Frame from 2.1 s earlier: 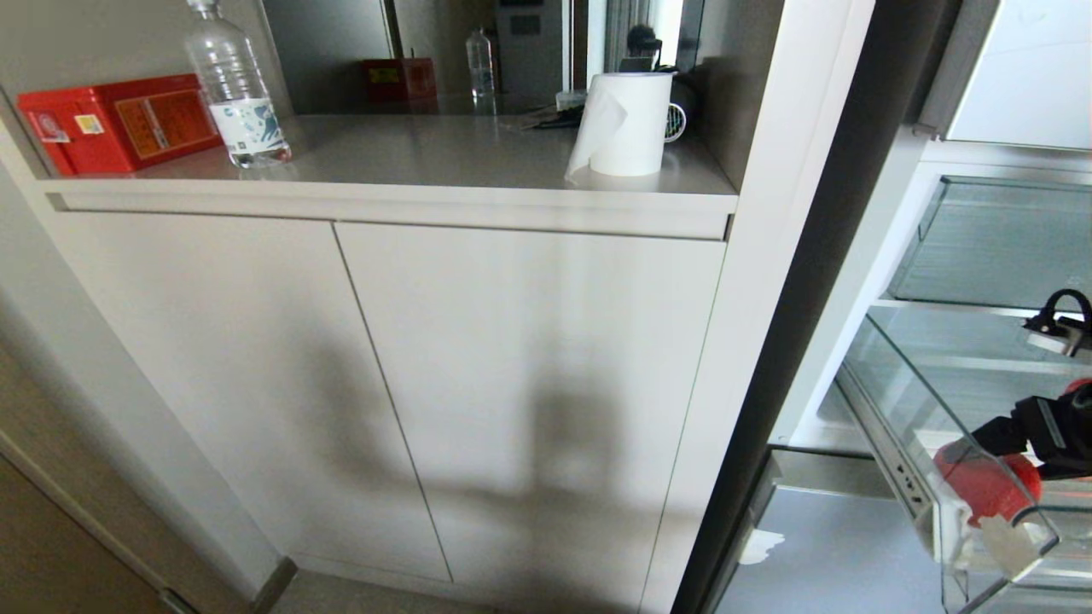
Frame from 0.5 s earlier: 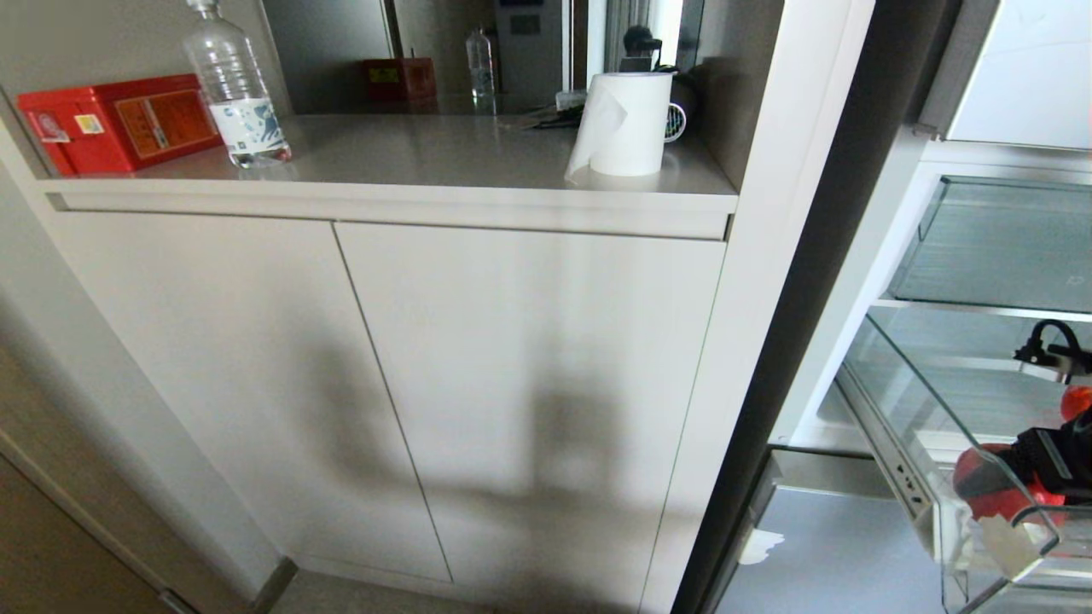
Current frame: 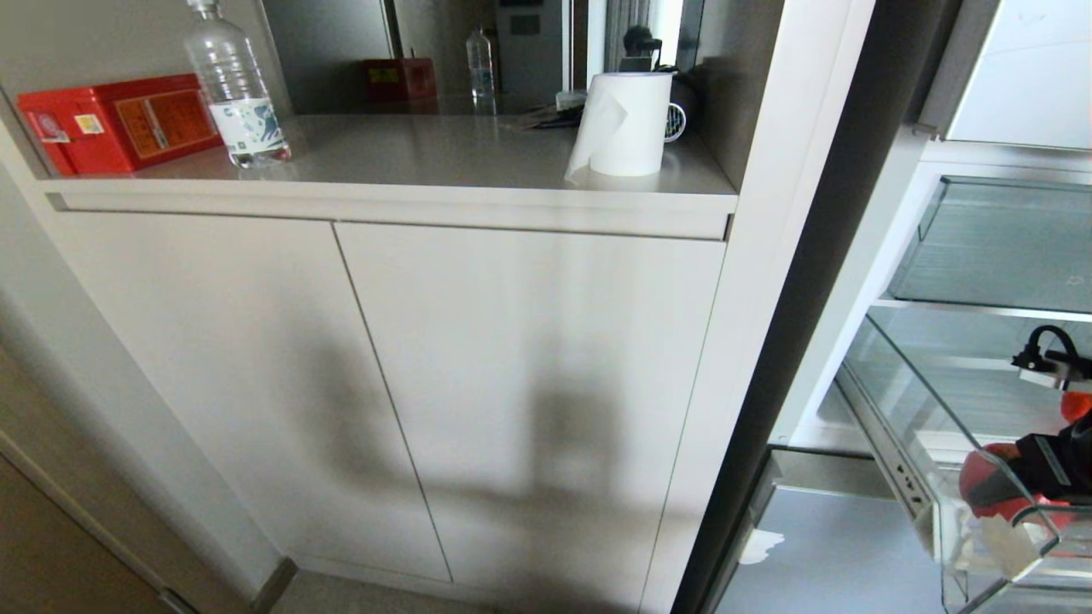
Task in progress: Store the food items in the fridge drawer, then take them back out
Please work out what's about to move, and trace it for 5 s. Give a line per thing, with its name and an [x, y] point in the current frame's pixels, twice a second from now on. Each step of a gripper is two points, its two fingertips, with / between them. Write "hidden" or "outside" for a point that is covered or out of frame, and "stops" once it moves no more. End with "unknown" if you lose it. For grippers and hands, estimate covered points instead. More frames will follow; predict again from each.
red apple: [1013, 488] [1051, 435] [1089, 382] hidden hidden hidden hidden hidden hidden hidden hidden
orange tangerine: [1087, 406] [1087, 406] [1087, 406] [1080, 402] [943, 355] [762, 311] [664, 298] [602, 296] [541, 293] stops
clear plastic fridge drawer: [1020, 457] [1020, 457] [1020, 457] [1010, 455] [924, 414] [771, 372] [669, 359] [597, 357] [526, 355] stops
silver fridge door: hidden hidden hidden hidden [1082, 316] [1024, 298] [964, 286] [913, 280] [862, 275] stops
robot's right gripper: [984, 502]/[1053, 511] [993, 465]/[1059, 472] [1077, 394]/outside outside stops

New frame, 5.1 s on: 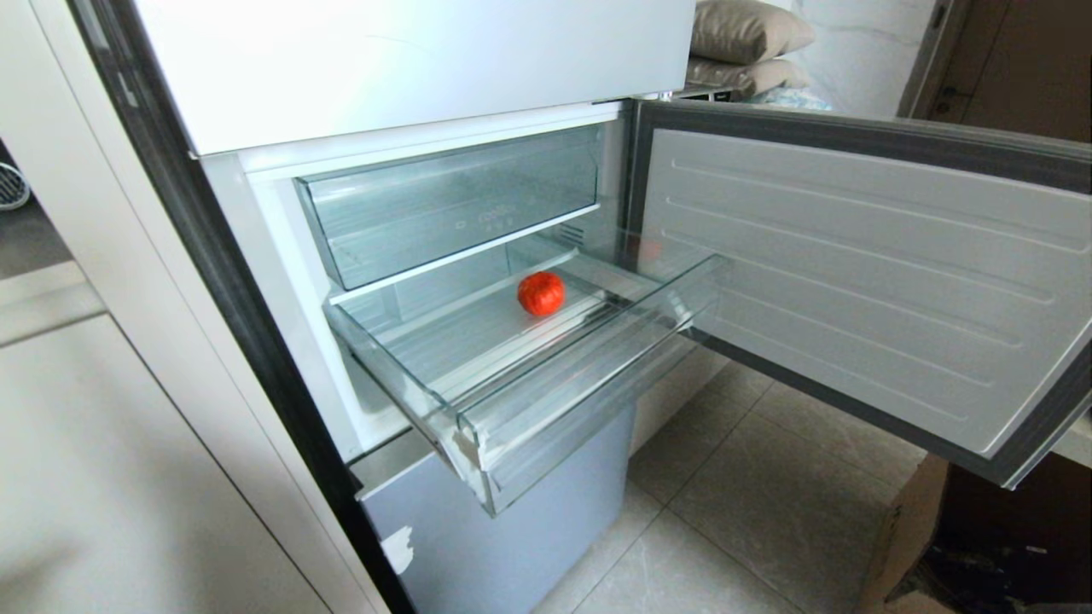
orange tangerine: [541, 293] [541, 293] [541, 293] [598, 296] [656, 299] [717, 304] [825, 329] [934, 355] [1013, 373] stops
clear plastic fridge drawer: [526, 355] [526, 355] [526, 355] [592, 357] [659, 359] [728, 363] [817, 390] [907, 417] [973, 437] stops
silver fridge door: [862, 275] [862, 275] [862, 275] [911, 281] [959, 287] [1005, 293] hidden hidden hidden hidden hidden
robot's right gripper: outside outside outside outside outside outside outside outside outside [996, 343]/[1076, 348] [974, 354]/[1063, 360]

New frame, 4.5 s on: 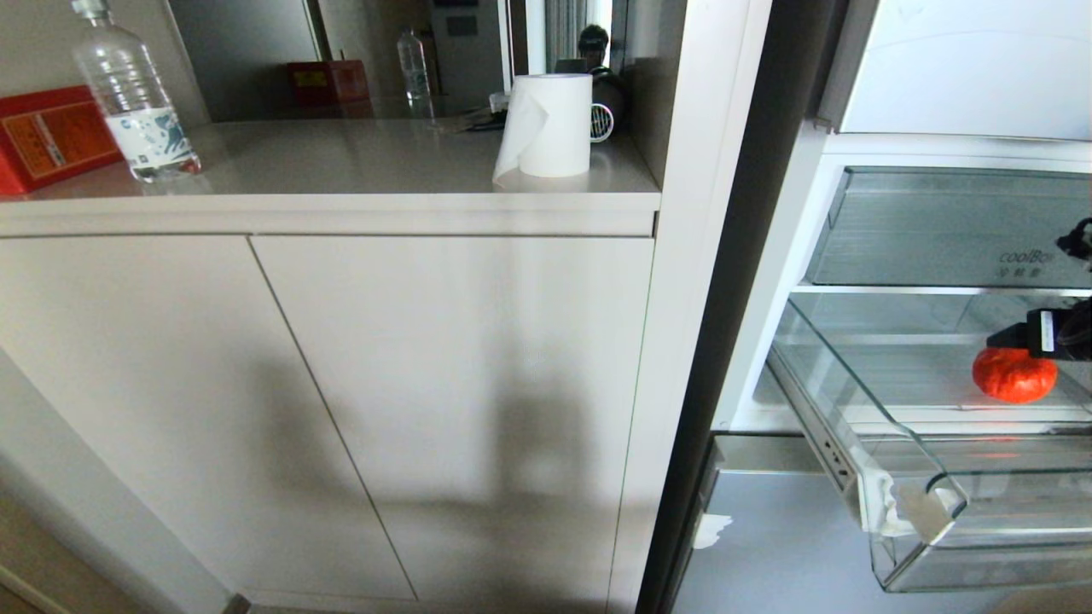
clear plastic fridge drawer: [973, 437] [973, 437] [973, 437] [973, 437] [950, 426] [917, 410] [884, 395] [754, 363] [601, 377] [498, 388] [498, 390]
silver fridge door: hidden hidden hidden hidden hidden hidden [1071, 316] [1016, 299] [904, 305] [826, 309] [830, 311]
robot's right gripper: [1000, 343]/[1079, 348] [975, 353]/[1064, 359] [968, 369]/[1045, 375] [979, 371]/[1044, 376] [1049, 346]/outside outside outside stops

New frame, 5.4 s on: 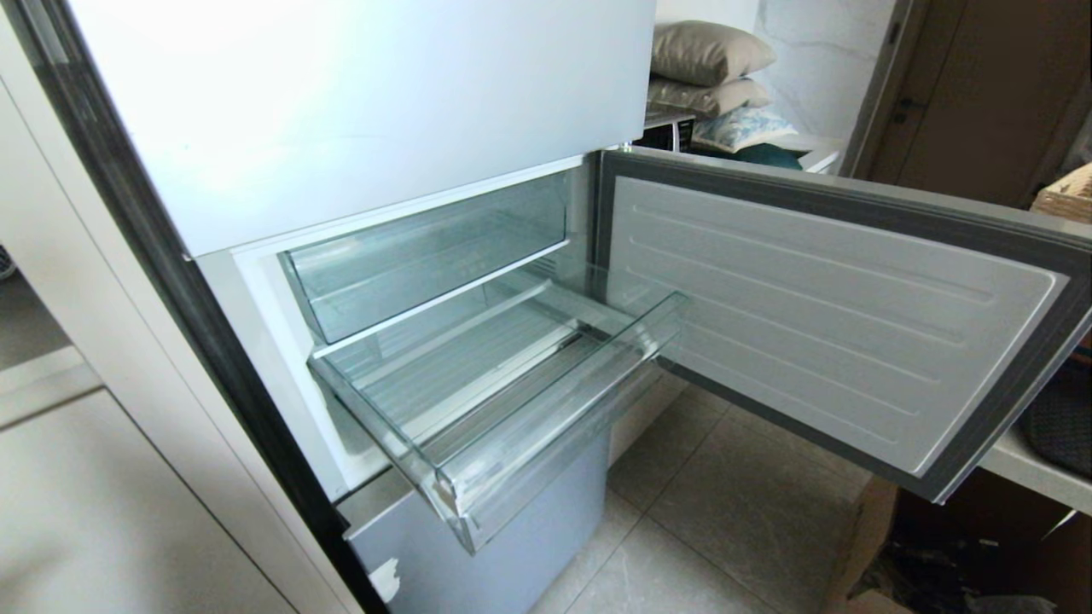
clear plastic fridge drawer: [498, 391] [498, 391] [498, 391] [498, 391] [498, 391] [508, 391] [654, 398] [789, 411] [843, 424] [838, 417] [810, 382]
silver fridge door: [831, 312] [831, 312] [831, 312] [831, 312] [830, 312] [835, 314] [943, 335] [1033, 355] [1059, 362] stops
robot's right gripper: outside outside outside outside [1043, 440]/[1046, 439] [1034, 460]/[1036, 459] [1026, 473]/[1028, 472] [1008, 531]/[1010, 530] [998, 557]/[1000, 557] [935, 515]/[937, 515] [842, 449]/[843, 449]

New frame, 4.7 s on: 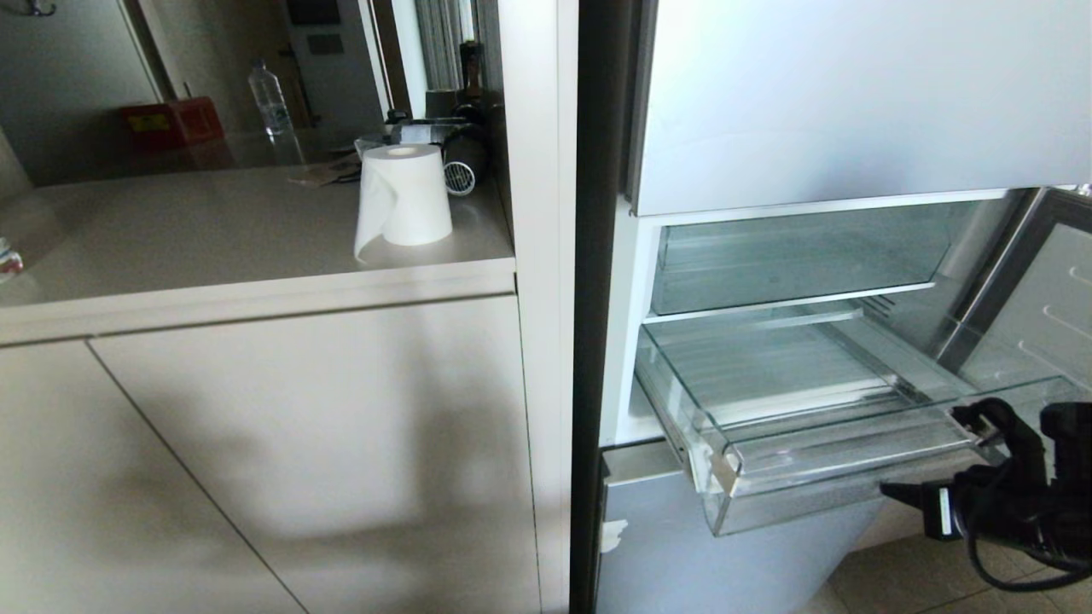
clear plastic fridge drawer: [829, 406] [794, 362] [776, 348] [776, 348] [776, 348] [776, 348] [733, 343] [580, 335] [452, 343] [438, 345] [424, 347]
silver fridge door: [1060, 362] [1060, 362] [1060, 362] [1060, 362] [1060, 362] [1060, 362] [1035, 356] [945, 336] [838, 313] [823, 310] [809, 306]
robot's right gripper: [889, 490]/[890, 490] [798, 409]/[799, 409] [759, 385]/[760, 385] [782, 401]/[783, 401] [926, 438]/[927, 438] [1005, 467]/[1007, 467] [1016, 468]/[1018, 468] [1019, 469]/[1021, 469] [1055, 449]/[1057, 450] outside outside

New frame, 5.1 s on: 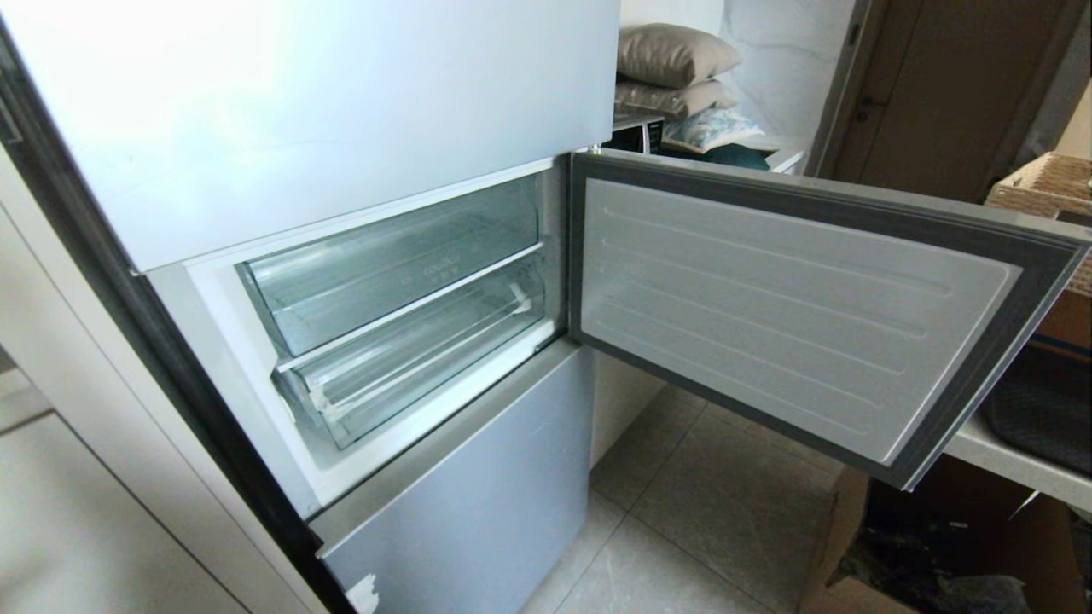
silver fridge door: [805, 305] [805, 305] [803, 313] [780, 348] [680, 390] [466, 400] [407, 357] [391, 336] stops
robot's right gripper: outside outside [1006, 316]/[1006, 318] [936, 388]/[936, 389] [727, 370]/[728, 371] [526, 313]/[528, 313] [489, 357]/[491, 357] [702, 422]/[704, 422] [1042, 554]/[1044, 553] outside outside

